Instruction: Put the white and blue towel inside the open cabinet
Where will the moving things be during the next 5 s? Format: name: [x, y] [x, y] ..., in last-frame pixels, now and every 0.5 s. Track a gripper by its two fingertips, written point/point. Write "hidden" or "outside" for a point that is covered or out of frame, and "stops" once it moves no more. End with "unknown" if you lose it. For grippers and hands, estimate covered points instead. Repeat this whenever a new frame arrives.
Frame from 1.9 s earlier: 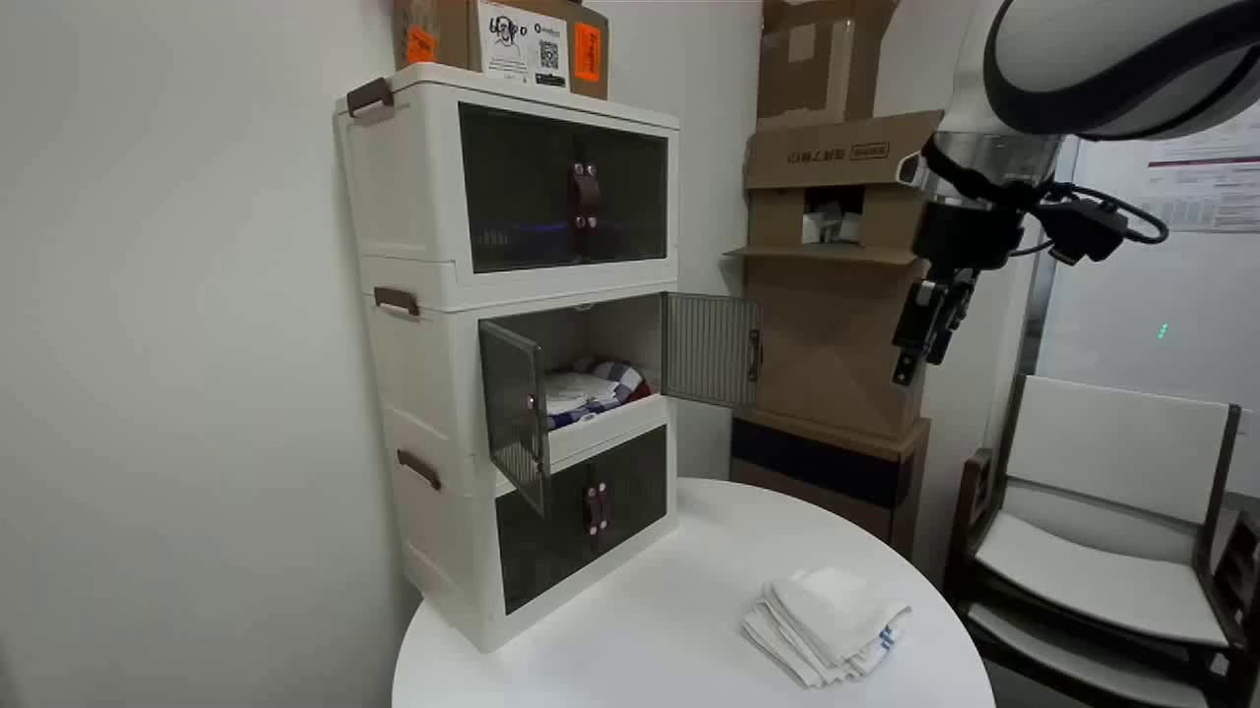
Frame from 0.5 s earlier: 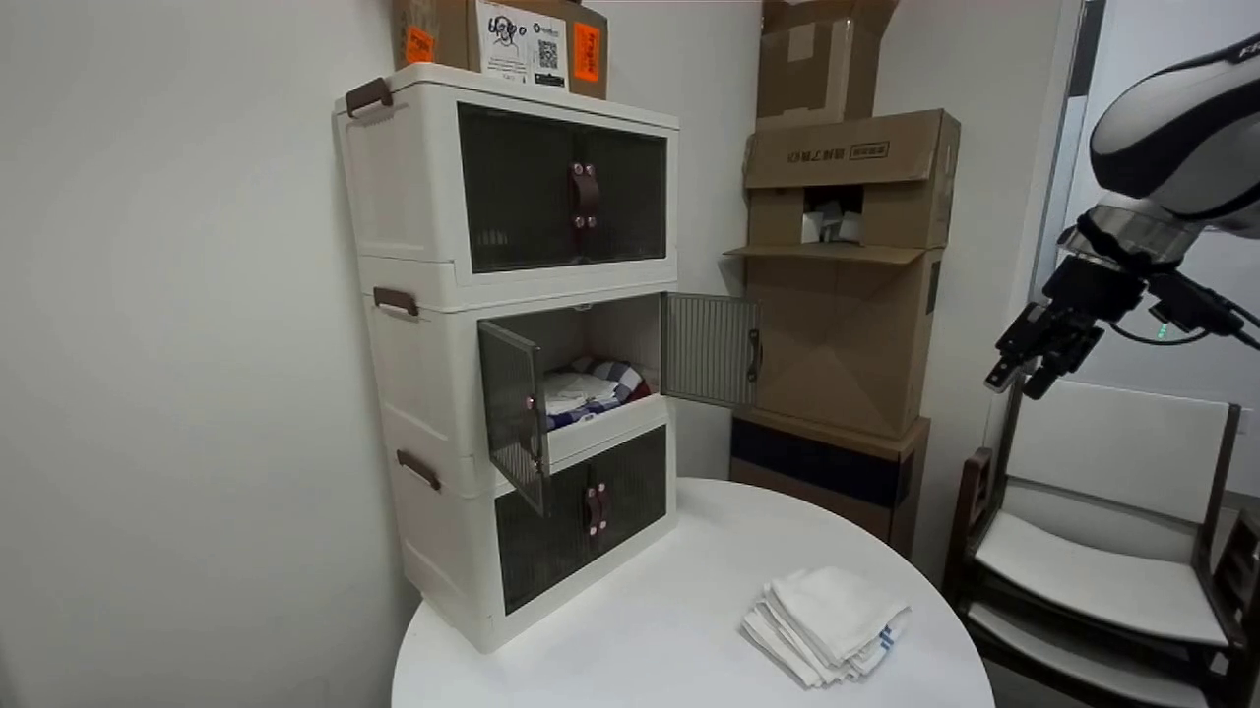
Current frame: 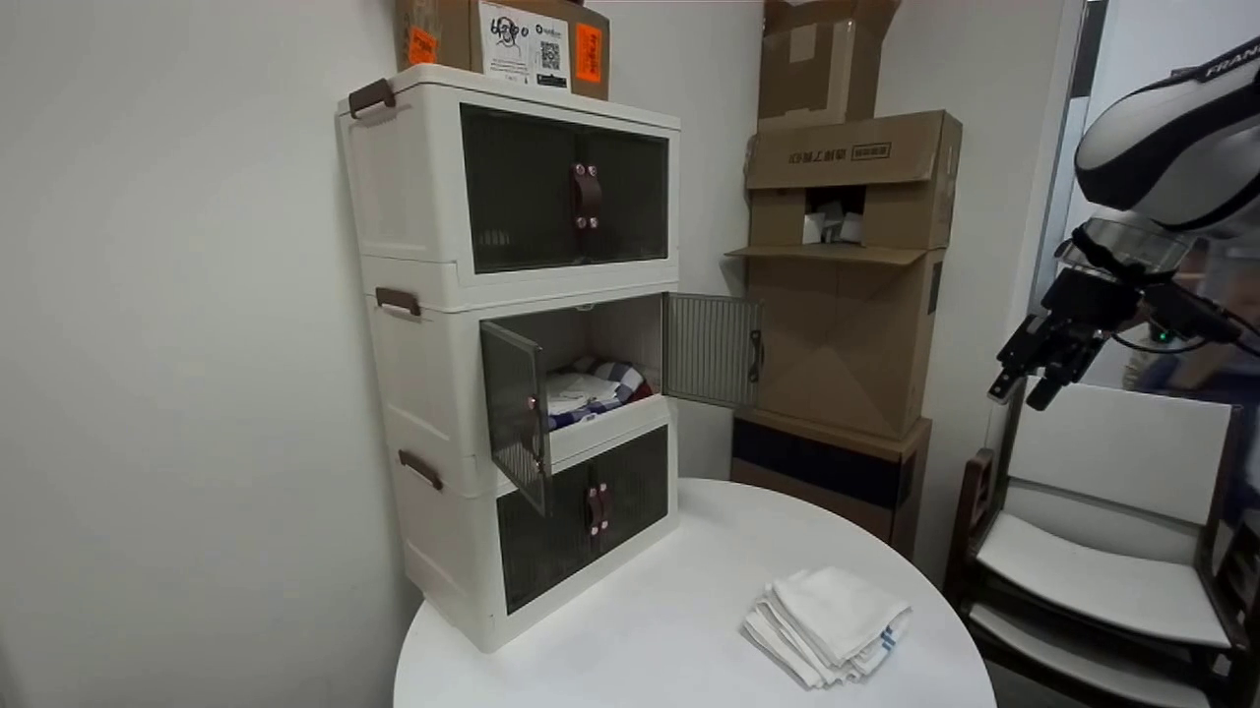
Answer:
gripper: [1035, 407]/[998, 403] [1036, 475]/[1003, 467] [1023, 488]/[987, 484] [1006, 512]/[970, 509] [990, 533]/[958, 530] [961, 548]/[931, 544] [942, 562]/[913, 555] [949, 575]/[918, 568] [928, 576]/[898, 570] [901, 591]/[874, 586] [890, 609]/[873, 607]

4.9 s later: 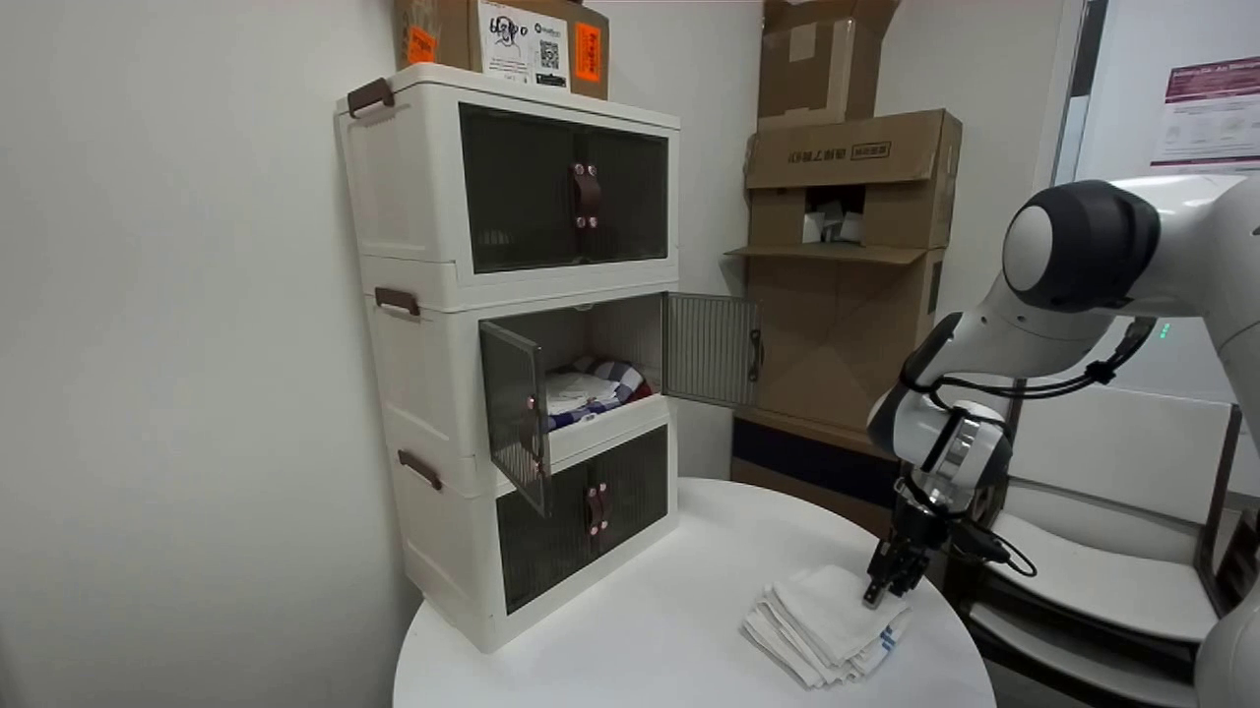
white towel with blue stripes: [839, 618] [833, 613] [821, 598] [771, 556] [710, 514] [655, 464] [638, 427] [617, 406] [592, 394] [581, 399] [573, 403]
gripper: [891, 608]/[872, 606] [882, 609]/[878, 608] [862, 580]/[860, 579] [813, 528]/[811, 528] [735, 486]/[733, 486] [680, 444]/[677, 445] [643, 406]/[640, 405] [612, 354]/[610, 352] [593, 354]/[591, 353] [581, 372]/[579, 370] [554, 387]/[552, 386]

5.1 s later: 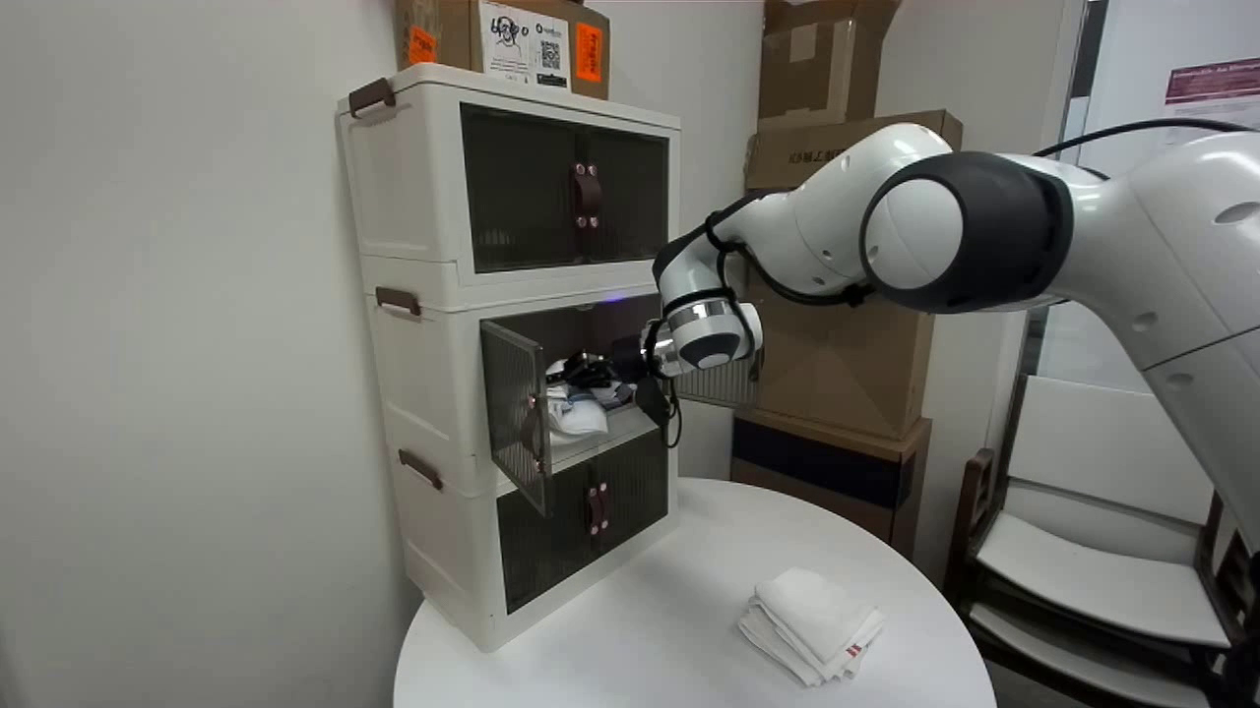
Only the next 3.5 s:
gripper: [548, 387]/[546, 386] [526, 367]/[524, 365] [526, 369]/[524, 368] [527, 371]/[525, 370] [513, 383]/[511, 381] [511, 390]/[503, 386] [530, 385]/[513, 376] [572, 384]/[551, 372]

